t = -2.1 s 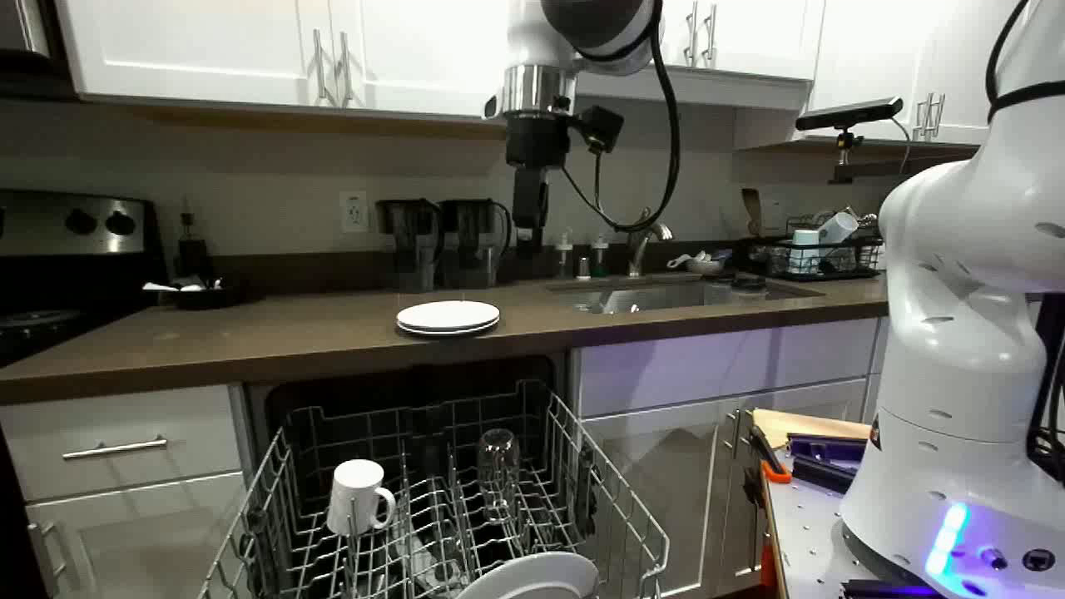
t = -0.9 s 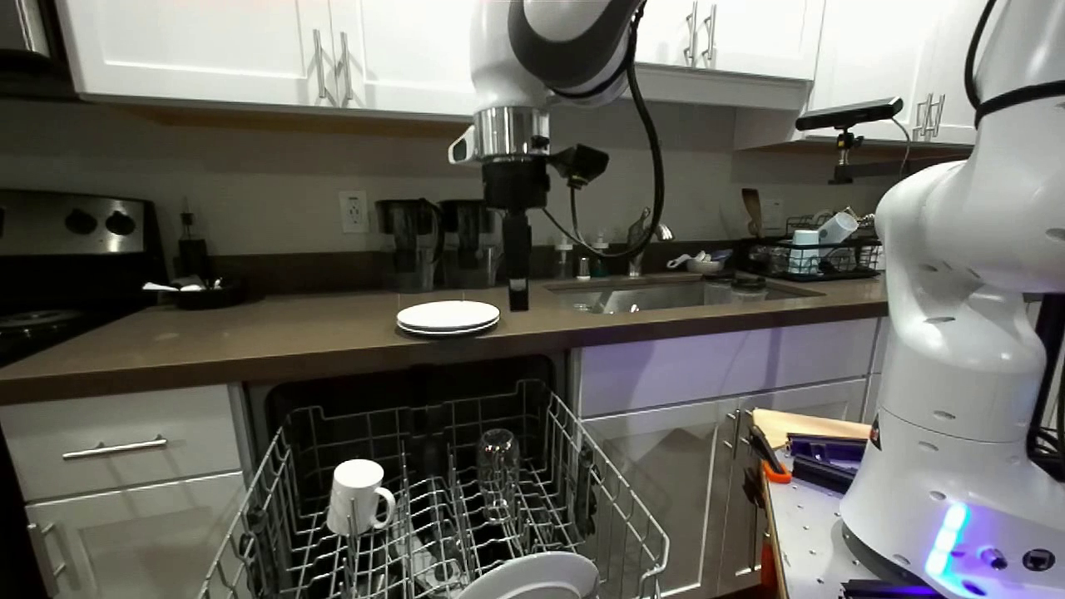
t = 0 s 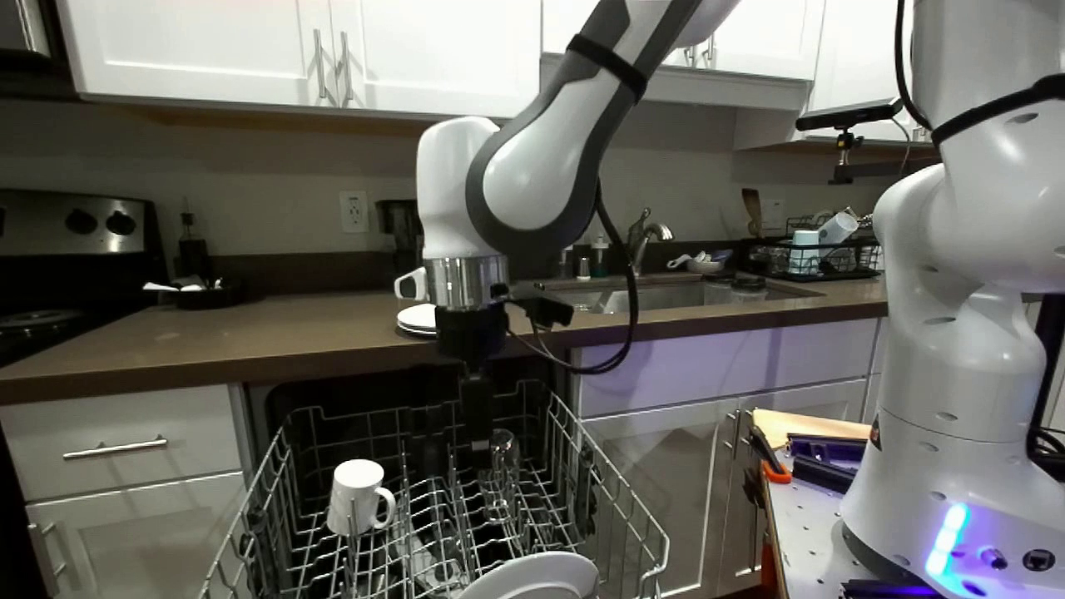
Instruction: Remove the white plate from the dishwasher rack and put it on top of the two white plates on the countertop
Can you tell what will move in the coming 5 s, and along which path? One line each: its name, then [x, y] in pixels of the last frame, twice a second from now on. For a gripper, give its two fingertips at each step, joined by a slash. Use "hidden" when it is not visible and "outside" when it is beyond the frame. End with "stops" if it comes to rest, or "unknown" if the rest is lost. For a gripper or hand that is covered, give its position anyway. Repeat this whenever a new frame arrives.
white plate: [517, 597] [517, 597] [517, 597] [517, 597] [517, 597] [516, 597] [514, 596] [532, 539] [517, 439] [510, 388] [503, 337]
gripper: [479, 429]/[482, 465] [501, 525]/[512, 576] [518, 563]/outside [522, 571]/outside [524, 581]/[528, 593] [521, 578]/[522, 581] [517, 560]/[517, 564] [534, 505]/[535, 507] [523, 411]/[524, 413] [510, 356]/[511, 358] [508, 315]/[509, 317]

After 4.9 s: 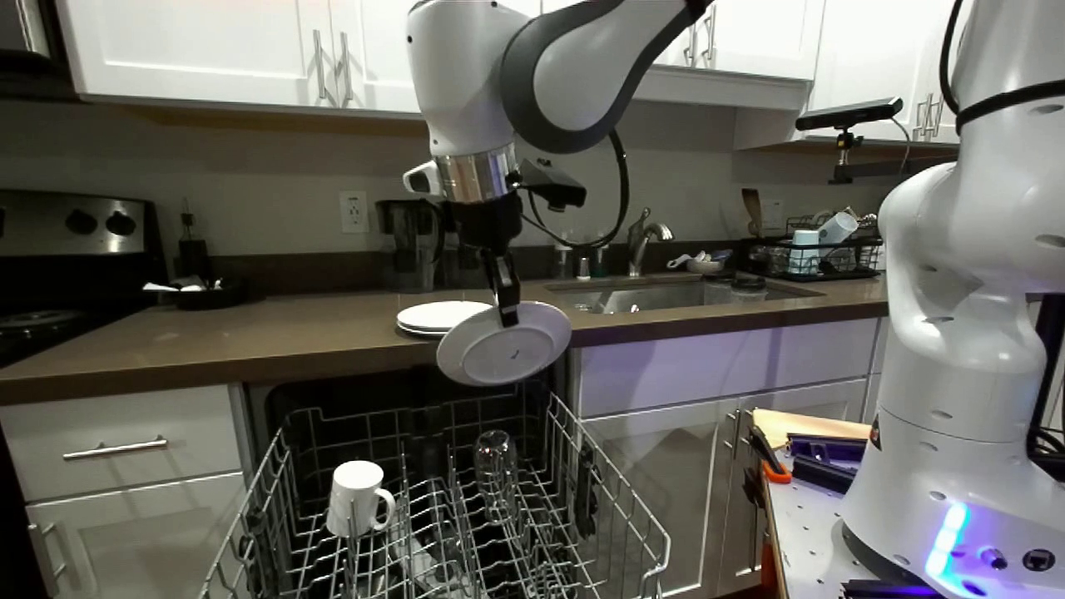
white plate: [504, 343] [498, 305] [493, 278] [490, 263] [479, 271] [472, 277] [461, 282] [450, 290] [440, 292] [439, 298] [441, 306]
gripper: [509, 321]/[510, 323] [502, 283]/[502, 285] [496, 257]/[497, 259] [493, 246]/[493, 249] [480, 257]/[481, 260] [475, 265]/[475, 267] [461, 274]/[461, 276] [448, 283]/[448, 286] [437, 286]/[437, 289] [433, 290]/[433, 293] [437, 299]/[437, 314]

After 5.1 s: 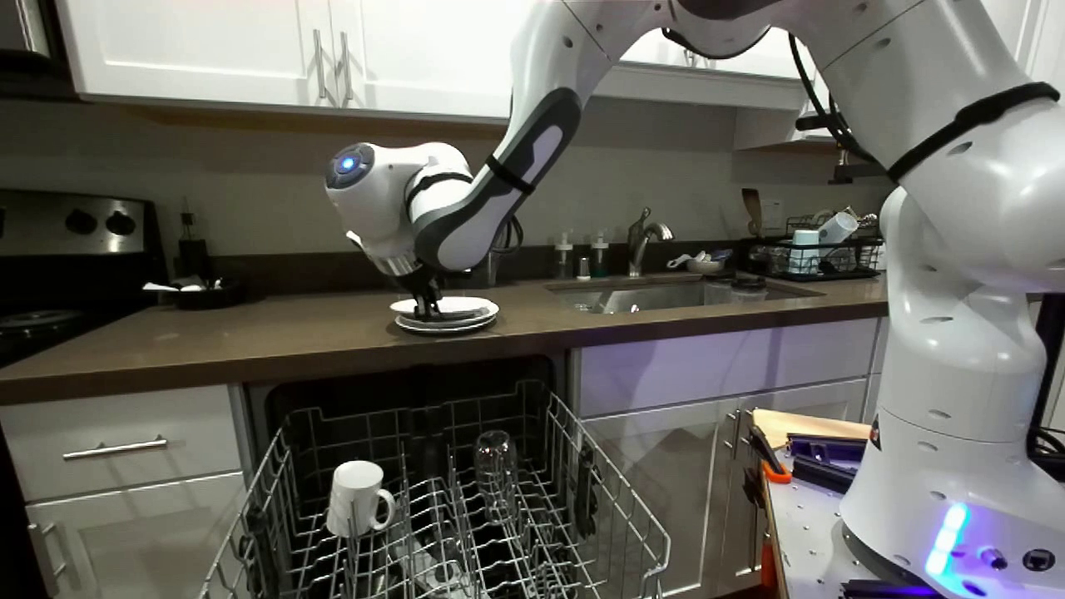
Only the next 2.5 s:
gripper: [437, 300]/[438, 318] [435, 290]/[436, 324] [424, 293]/[423, 331] [420, 302]/[418, 337] [428, 296]/[434, 317] unknown

